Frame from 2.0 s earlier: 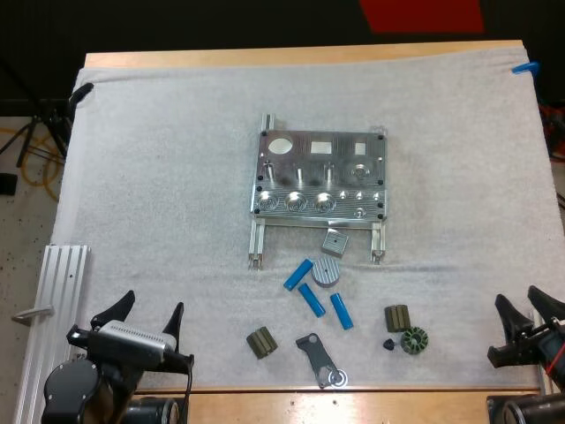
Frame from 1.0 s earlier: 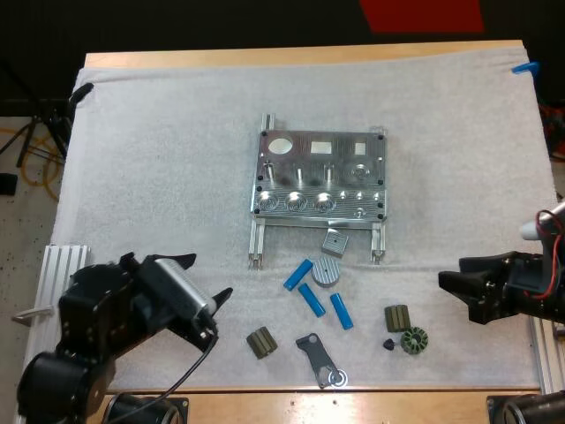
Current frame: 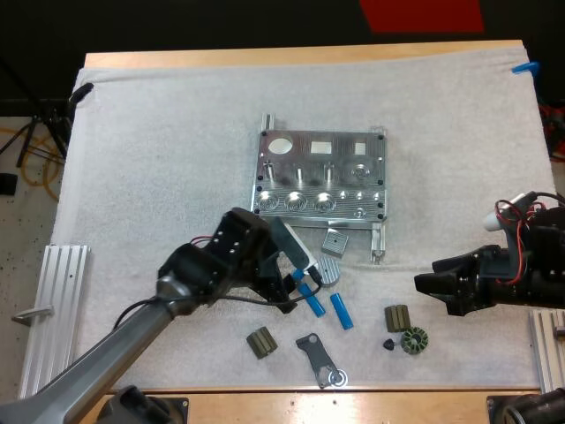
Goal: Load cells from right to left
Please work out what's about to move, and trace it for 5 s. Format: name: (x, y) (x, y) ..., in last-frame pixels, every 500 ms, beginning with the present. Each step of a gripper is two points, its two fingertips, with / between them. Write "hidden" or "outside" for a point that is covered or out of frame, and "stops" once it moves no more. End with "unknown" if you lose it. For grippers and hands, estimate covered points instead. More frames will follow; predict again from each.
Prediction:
blue cylindrical battery cell: (298, 275) (298, 275) (298, 275) (298, 275) (298, 274) (298, 271) (285, 269) (301, 278) (305, 283) (307, 287) (307, 290)
robot's left gripper: (280, 250)/(308, 275) (282, 262)/(310, 284) (287, 263)/(310, 281) (288, 263)/(309, 281) (288, 266)/(311, 282) (300, 270)/(309, 275) (290, 259)/(298, 268) (300, 272)/(306, 284) (304, 279)/(309, 292) (308, 284)/(313, 297) (308, 284)/(313, 297)
robot's right gripper: (417, 283)/(433, 261) (417, 283)/(433, 261) (419, 281)/(436, 259) (419, 281)/(436, 259) (419, 281)/(436, 259) (419, 278)/(435, 255) (419, 277)/(436, 255) (408, 277)/(422, 254) (363, 288)/(377, 266) (333, 279)/(348, 262) (318, 278)/(331, 264)

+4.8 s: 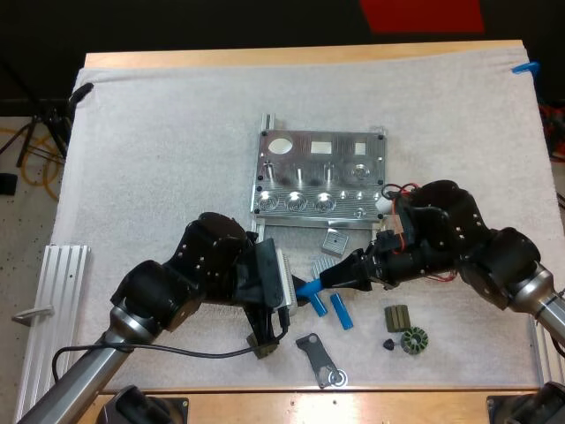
blue cylindrical battery cell: (307, 290) (307, 290) (307, 290) (307, 290) (309, 286) (315, 281) (343, 267) (380, 245) hidden hidden hidden
robot's left gripper: (308, 284)/(313, 297) (308, 284)/(313, 297) (308, 284)/(313, 297) (309, 284)/(313, 297) (298, 278)/(315, 316) (249, 263)/(280, 298) (194, 257)/(237, 274) (189, 258)/(233, 272) stops
robot's right gripper: (324, 279)/(337, 265) (309, 292)/(321, 277) (308, 290)/(319, 278) (310, 285)/(316, 278) (310, 283)/(314, 276) (316, 279)/(321, 271) (342, 264)/(348, 254) (376, 243)/(382, 231) (375, 217)/(381, 204) (381, 188)/(388, 177) (373, 192)/(380, 182)

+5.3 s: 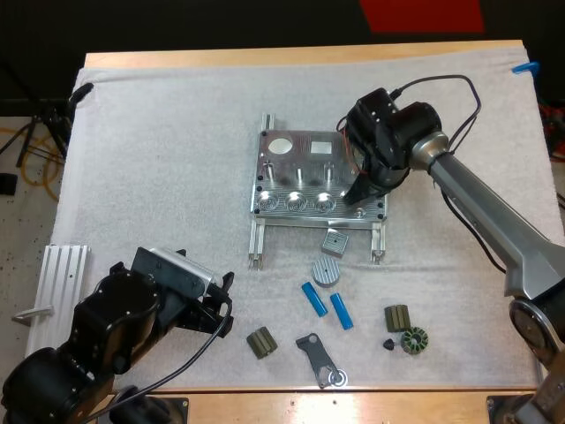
robot's right gripper: (375, 183)/(382, 173) (374, 183)/(381, 173) (375, 188)/(382, 177) (375, 187)/(382, 177) (378, 187)/(385, 178) (378, 189)/(386, 179) (372, 199)/(389, 179) (382, 177)/(401, 154) (381, 181)/(399, 159) stops

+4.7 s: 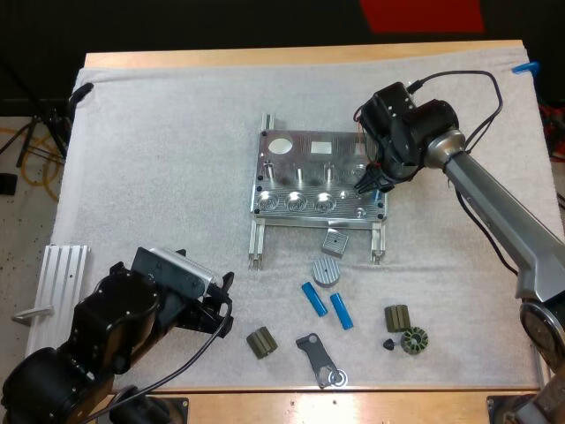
robot's left gripper: (189, 258)/(233, 272) (190, 255)/(234, 272) (192, 250)/(236, 271) (207, 240)/(249, 268) (249, 235)/(274, 277) (295, 245)/(289, 290) (314, 259)/(298, 297) (322, 275)/(305, 311) (318, 289)/(298, 323) (326, 277)/(307, 312) (332, 284)/(314, 314)
robot's right gripper: (383, 179)/(401, 156) (385, 180)/(405, 158) (408, 185)/(432, 160) (429, 226)/(452, 201) (433, 254)/(456, 230) (432, 255)/(455, 230) (432, 255)/(455, 230) (430, 250)/(453, 226) stops

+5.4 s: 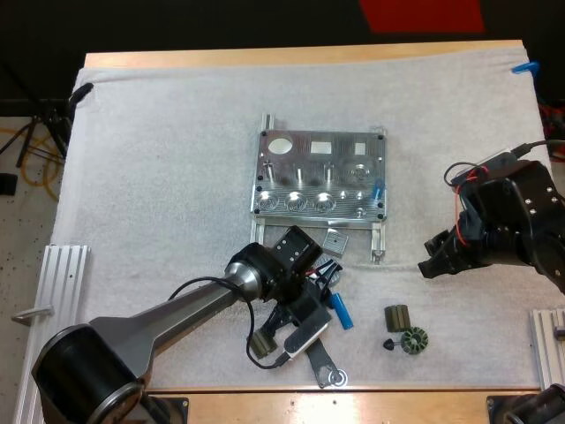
blue cylindrical battery cell: (321, 296) (321, 294) (320, 294) hidden hidden hidden (267, 217) (264, 214) (256, 207) (241, 200) (234, 204)
robot's left gripper: (340, 300)/(327, 317) (340, 294)/(329, 309) (339, 295)/(332, 305) (342, 284)/(340, 297) (313, 253)/(321, 264) (278, 215)/(290, 219) (268, 191)/(278, 191) (269, 202)/(272, 199) (252, 193)/(251, 192) (233, 187)/(229, 190) (214, 189)/(209, 194)
robot's right gripper: (429, 248)/(452, 223) (429, 248)/(452, 223) (429, 248)/(452, 223) (428, 247)/(451, 222) (425, 241)/(448, 216) (425, 240)/(448, 215) (423, 237)/(447, 212) (411, 231)/(434, 207) (370, 206)/(391, 182) (296, 219)/(312, 192) (271, 233)/(286, 203)

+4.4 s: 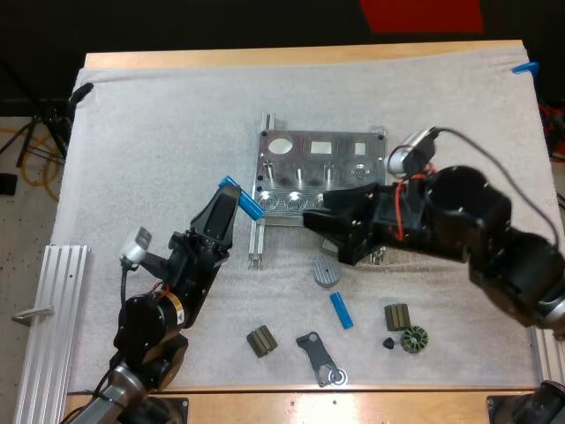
blue cylindrical battery cell: (242, 199) (236, 203) (229, 207) (236, 211) (251, 216) (260, 217) (260, 212) (264, 213) (269, 214) (283, 214) (297, 214)
robot's left gripper: (239, 187)/(236, 190) (216, 188)/(211, 193) (220, 195)/(214, 202) (229, 206)/(223, 214) (250, 205)/(243, 211) (255, 207)/(249, 214) (248, 202)/(243, 210) (250, 205)/(245, 213) (253, 204)/(244, 220) (241, 204)/(235, 229) (229, 205)/(228, 225)
robot's right gripper: (307, 215)/(325, 188) (272, 227)/(286, 197) (276, 228)/(291, 198) (263, 236)/(274, 204) (259, 248)/(268, 214) (261, 238)/(266, 222) (275, 221)/(280, 206) (277, 223)/(281, 208) (280, 224)/(283, 210) (310, 210)/(313, 196) (313, 225)/(316, 211)

